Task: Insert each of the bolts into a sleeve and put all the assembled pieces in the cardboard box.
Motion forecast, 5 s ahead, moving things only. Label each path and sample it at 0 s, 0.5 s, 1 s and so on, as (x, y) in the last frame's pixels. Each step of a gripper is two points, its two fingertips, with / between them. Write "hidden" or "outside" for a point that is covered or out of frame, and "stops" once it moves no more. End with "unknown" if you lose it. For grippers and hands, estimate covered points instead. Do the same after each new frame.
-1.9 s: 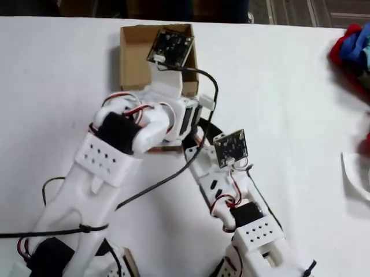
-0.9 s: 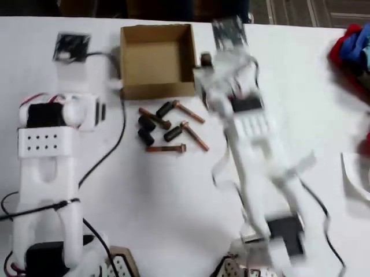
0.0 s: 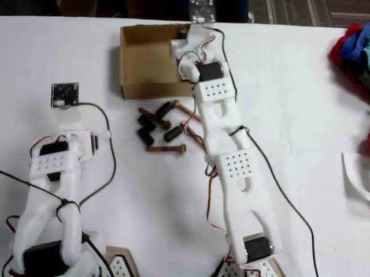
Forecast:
copper bolt: (183, 35) (180, 56) hidden hidden hidden hidden hidden hidden hidden hidden hidden
black sleeve: (183, 39) hidden hidden (187, 73) (184, 73) stops
right gripper: (179, 44)/(188, 42) (177, 63)/(186, 61) (175, 69)/(189, 66) (215, 60)/(229, 59) (203, 76)/(216, 75) (215, 81)/(229, 81) (211, 92)/(225, 89) (185, 122)/(198, 114) (170, 137)/(184, 126) (166, 138)/(181, 127) (166, 137)/(182, 127)

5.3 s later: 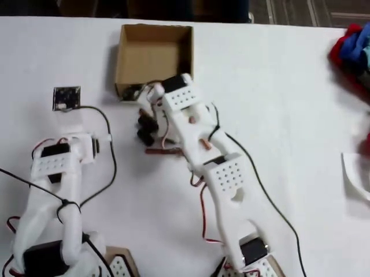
copper bolt: (198, 134) (205, 132) stops
left gripper: (75, 144)/(90, 143) (75, 144)/(90, 143) (75, 144)/(90, 143) (75, 144)/(90, 143) (76, 144)/(91, 143) (77, 145)/(92, 143) (128, 128)/(140, 136) (146, 135)/(154, 144) (164, 141)/(169, 151) (173, 132)/(177, 141) (169, 100)/(174, 106)
right gripper: (169, 134)/(186, 125) (174, 132)/(190, 124) (174, 132)/(188, 125) (173, 132)/(186, 126) (174, 129)/(187, 123) (176, 124)/(188, 118) (238, 98)/(249, 92) (253, 119)/(263, 116) (267, 139)/(277, 139) (270, 149)/(280, 150) (254, 142)/(266, 142)

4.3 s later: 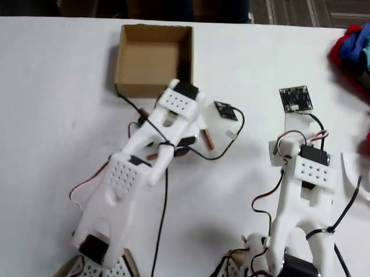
black sleeve: hidden hidden (248, 134) (232, 132) (211, 129) (194, 128) (190, 131) (195, 127) (195, 127) (196, 126) (199, 125)
copper bolt: (166, 154) hidden hidden hidden hidden (161, 80) (187, 85) (190, 89) (190, 96) (191, 106) (199, 117)
left gripper: (175, 145)/(177, 155) (171, 113)/(175, 120) (166, 80)/(173, 84) (161, 76)/(169, 79) (155, 78)/(165, 81) (156, 81)/(169, 84) (182, 85)/(195, 90) (184, 88)/(197, 93) (184, 95)/(197, 100) (184, 102)/(198, 108) (180, 100)/(198, 109)
right gripper: (276, 151)/(286, 153) (261, 145)/(271, 145) (245, 138)/(257, 138) (226, 134)/(238, 132) (205, 130)/(217, 127) (187, 128)/(200, 124) (183, 133)/(196, 127) (188, 128)/(201, 122) (189, 128)/(201, 122) (190, 127)/(202, 121) (193, 125)/(205, 120)

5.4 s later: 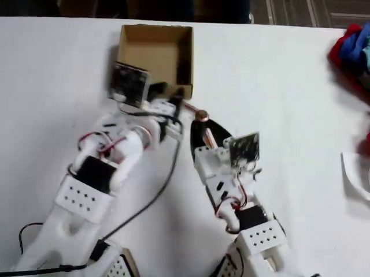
black sleeve: (201, 125) hidden hidden hidden hidden hidden hidden (175, 70) stops
copper bolt: (201, 117) (183, 68) (173, 41) (172, 46) (172, 55) hidden hidden (175, 71) stops
black sleeve: hidden hidden (146, 137) (146, 137) (146, 137) (146, 137) (146, 137) (146, 137) (145, 139) (143, 142) (144, 147)
left gripper: (164, 84)/(182, 90) (111, 118)/(129, 120) (80, 140)/(97, 140) (81, 144)/(98, 144) (81, 144)/(98, 144) (81, 144)/(98, 144) (74, 145)/(91, 143) (67, 145)/(85, 142) (58, 148)/(75, 142) (49, 151)/(65, 144) (49, 151)/(65, 144)
right gripper: (194, 123)/(207, 120) (178, 76)/(189, 73) (169, 50)/(178, 47) (168, 55)/(178, 52) (168, 63)/(177, 60) (166, 69)/(180, 65) (158, 89)/(171, 84) (149, 110)/(161, 102) (143, 122)/(156, 113) (138, 132)/(151, 122) (136, 134)/(153, 123)

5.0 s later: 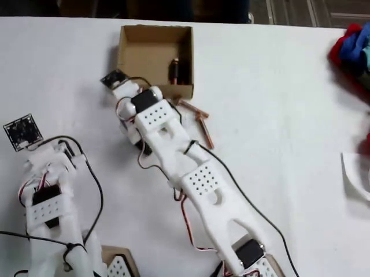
right gripper: (136, 134)/(153, 123) (139, 133)/(154, 122) (138, 133)/(149, 124) (138, 133)/(149, 125) (140, 129)/(151, 121) (158, 125)/(169, 118) (172, 157)/(183, 150) (180, 175)/(190, 168) (180, 175)/(191, 168) (182, 173)/(193, 166) (181, 171)/(192, 164)

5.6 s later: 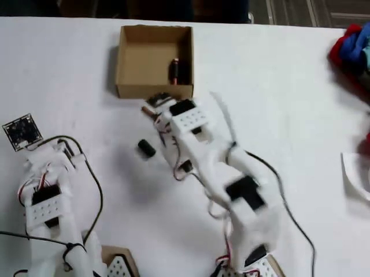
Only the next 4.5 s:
black sleeve: (147, 148) (147, 148) (147, 148) (147, 148) (147, 148) (147, 148) (147, 148) (148, 151) (149, 156) (150, 158)
dark copper bolt: (157, 118) (157, 118) (157, 118) (157, 118) (157, 118) hidden hidden hidden (164, 145) (163, 142)
left gripper: (49, 151)/(65, 144) (117, 126)/(128, 136) (142, 115)/(149, 128) (148, 112)/(154, 125) (152, 112)/(154, 126) (158, 113)/(158, 127) (160, 116)/(160, 126) (165, 124)/(165, 132) (171, 135)/(172, 143) (172, 136)/(174, 144)
right gripper: (180, 168)/(191, 162) (254, 160)/(265, 160) (265, 170)/(276, 171) (265, 173)/(275, 174) stops

